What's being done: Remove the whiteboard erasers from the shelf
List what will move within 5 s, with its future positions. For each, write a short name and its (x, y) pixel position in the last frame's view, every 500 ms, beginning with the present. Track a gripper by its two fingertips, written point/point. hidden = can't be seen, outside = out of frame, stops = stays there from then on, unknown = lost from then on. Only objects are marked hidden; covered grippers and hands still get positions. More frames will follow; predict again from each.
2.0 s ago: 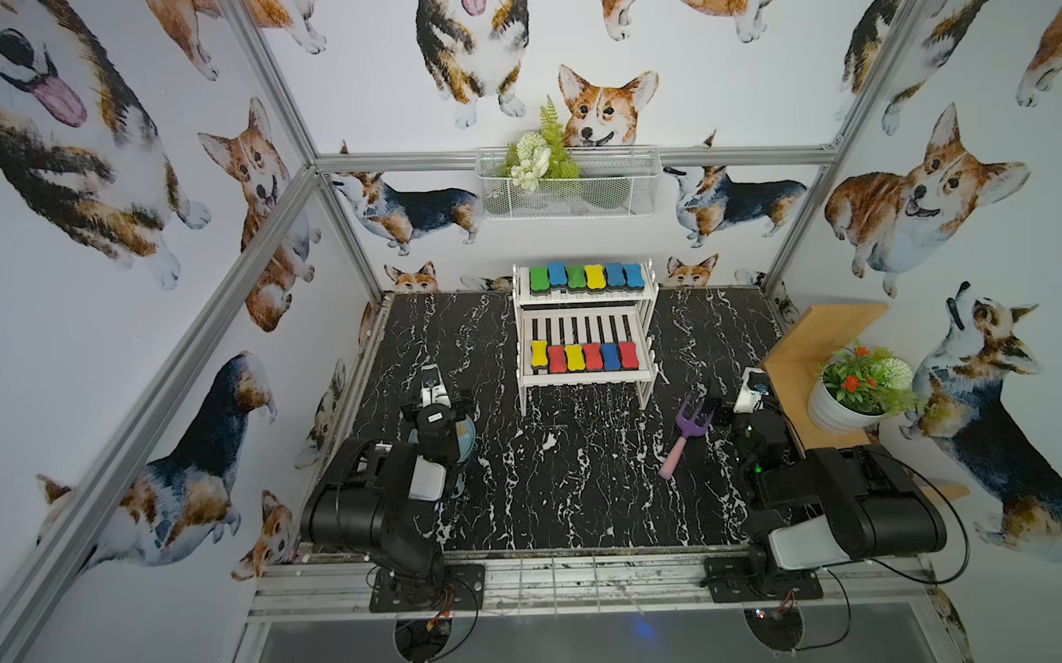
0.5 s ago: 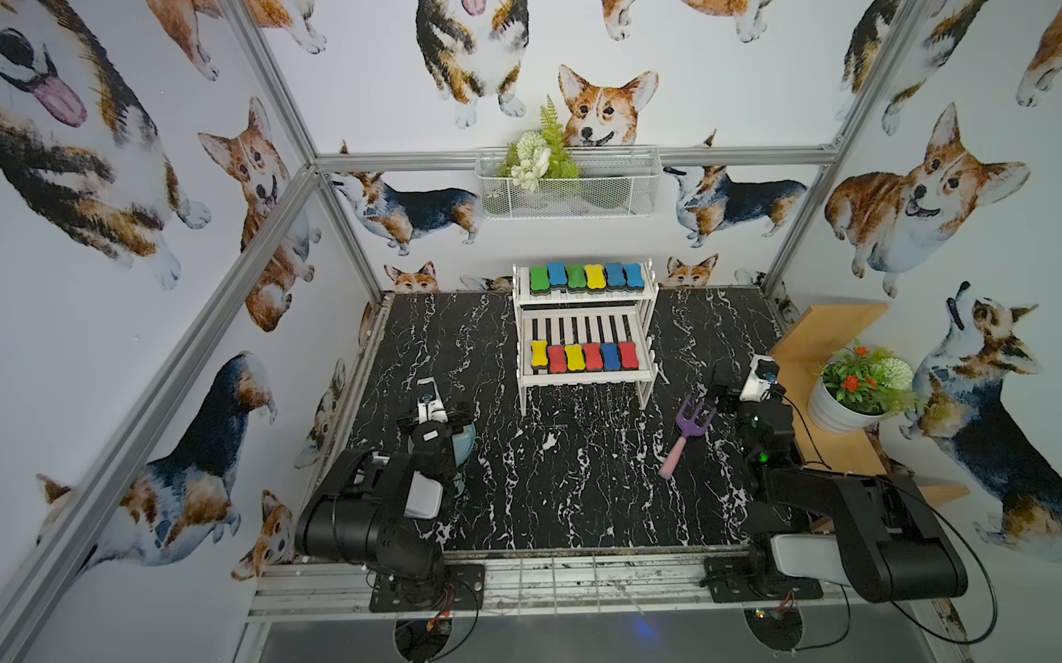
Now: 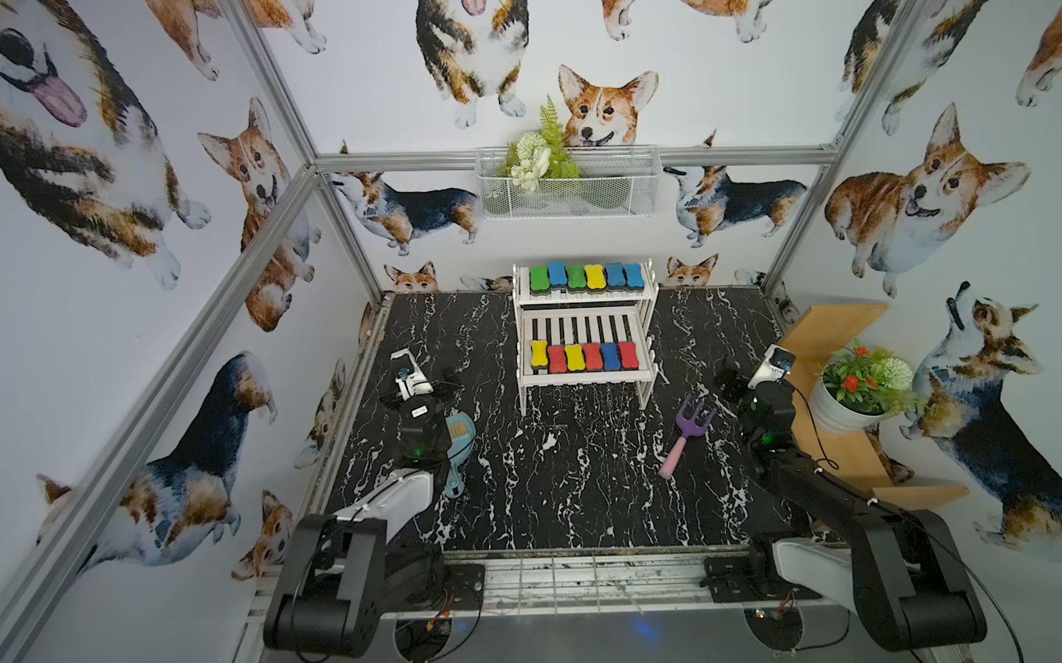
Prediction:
blue eraser: (634, 275) (634, 275) (634, 275) (634, 275) (634, 275) hidden hidden hidden hidden (646, 301) (647, 415)
left gripper: (393, 393)/(450, 373) (408, 369)/(444, 347) (462, 362)/(471, 331) (486, 368)/(490, 339) (498, 375)/(503, 350) (498, 375)/(503, 350) (498, 375)/(503, 350) (498, 375)/(503, 350) (500, 375)/(504, 350) (501, 376)/(504, 352) (501, 386)/(502, 363)
right gripper: (724, 368)/(757, 394) (724, 351)/(739, 379) (698, 336)/(699, 363) (663, 299)/(664, 325) (633, 265)/(637, 290) (631, 264)/(634, 289) (629, 263)/(631, 289) (629, 261)/(631, 287) (636, 256)/(639, 283) (644, 293)/(648, 320) (645, 408)/(651, 435)

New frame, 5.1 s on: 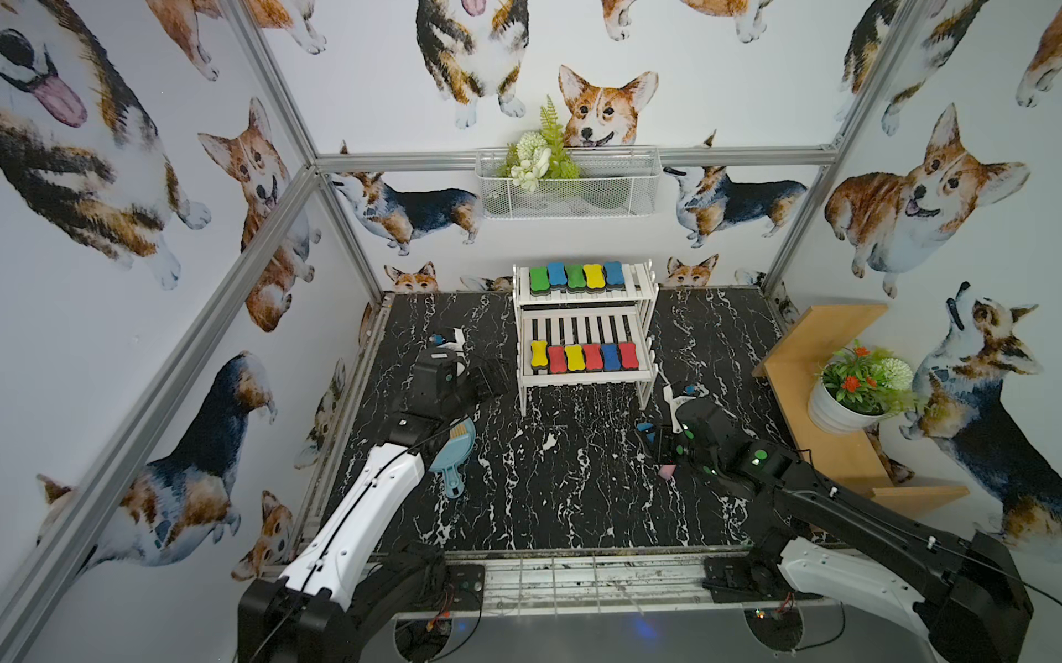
right gripper: (645, 431)/(652, 457) (637, 428)/(644, 454) (632, 424)/(639, 454) (631, 371)/(635, 401) (629, 317)/(631, 347) (612, 278)/(615, 307) (606, 259)/(607, 287) (607, 260)/(609, 287) (607, 255)/(611, 282) (609, 260)/(611, 286) (617, 270)/(621, 297)

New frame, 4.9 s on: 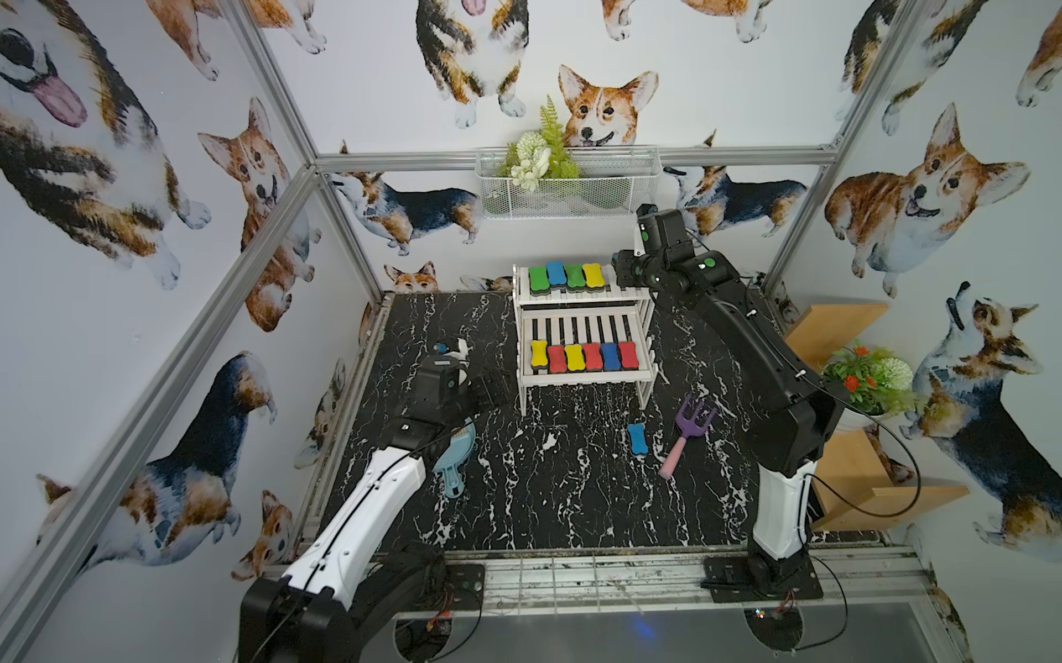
blue eraser: hidden (624, 328) (630, 417) (622, 434) hidden hidden (617, 439) stops
right gripper: (616, 257)/(619, 283) (622, 323)/(627, 350) (628, 412)/(633, 438) (618, 427)/(623, 453) (613, 426)/(618, 454) (612, 421)/(617, 450) (612, 407)/(617, 436) (606, 364)/(611, 394) (607, 286)/(610, 316) (591, 260)/(594, 287) (596, 264)/(599, 290)

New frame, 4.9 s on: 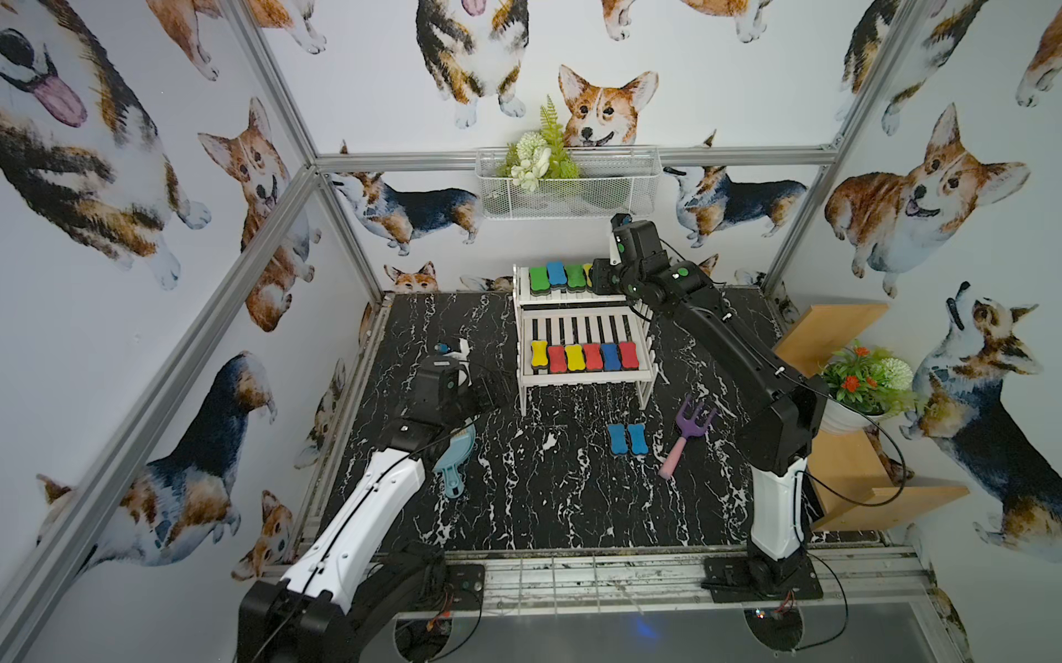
yellow eraser: (594, 277) (609, 277) hidden hidden (614, 287) (625, 358) (618, 427) (596, 434) hidden hidden hidden
right gripper: (592, 264)/(596, 290) (609, 264)/(612, 290) (603, 266)/(606, 292) (601, 266)/(604, 293) (609, 280)/(613, 307) (623, 356)/(628, 383) (614, 422)/(621, 448) (591, 428)/(597, 452) (582, 428)/(589, 454) stops

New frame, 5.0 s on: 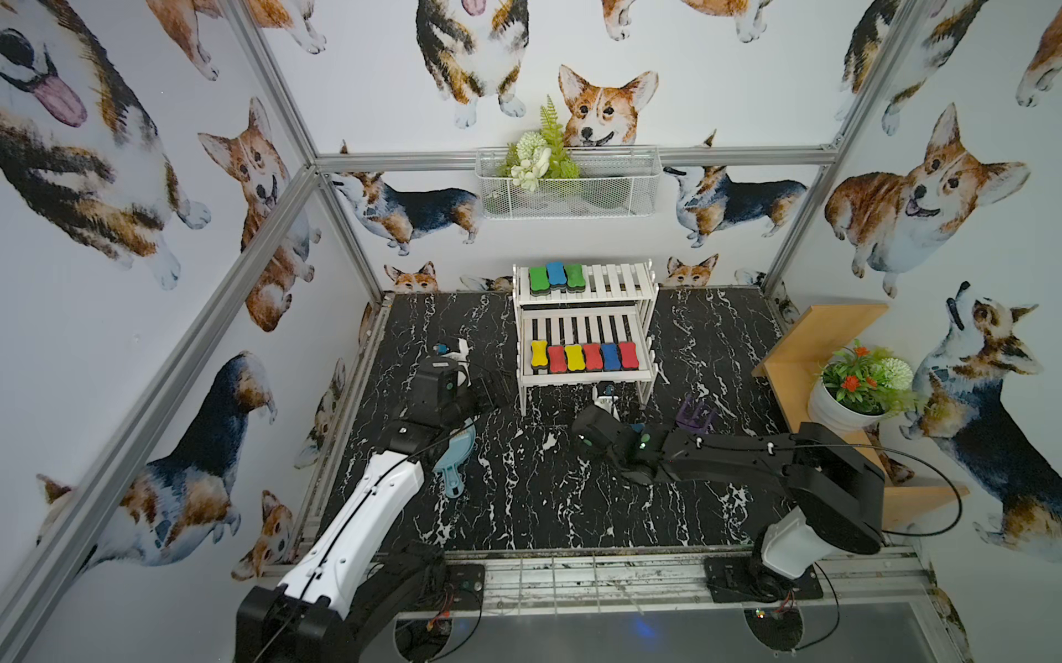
green eraser: (576, 277) (576, 277) (576, 277) (576, 277) (576, 277) (587, 278) hidden hidden (587, 307) (577, 407) hidden
right gripper: (579, 423)/(586, 454) (589, 363)/(594, 392) (591, 289)/(596, 319) (574, 260)/(579, 288) (574, 265)/(579, 293) (589, 265)/(592, 292) (582, 267)/(586, 294) (581, 269)/(584, 295) (584, 305)/(589, 330) (572, 402)/(580, 427) (559, 428)/(568, 454)

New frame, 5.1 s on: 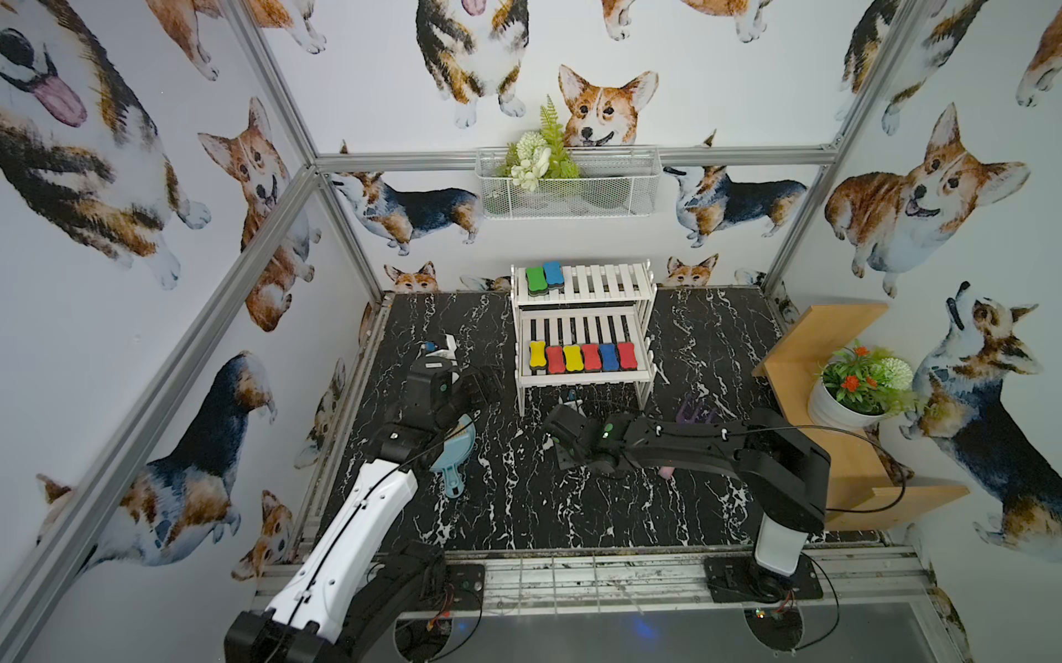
left gripper: (498, 393)/(493, 370) (496, 393)/(491, 370) (496, 393)/(491, 370) (525, 364)/(524, 336) (547, 332)/(547, 303) (567, 298)/(565, 270) (562, 293)/(559, 265) (579, 287)/(579, 255) (574, 290)/(577, 262) stops
right gripper: (556, 428)/(564, 454) (553, 426)/(561, 456) (549, 423)/(558, 454) (594, 411)/(600, 442) (618, 402)/(623, 432) (630, 394)/(635, 424) (629, 391)/(634, 421) (632, 391)/(637, 421) (644, 391)/(647, 421) stops

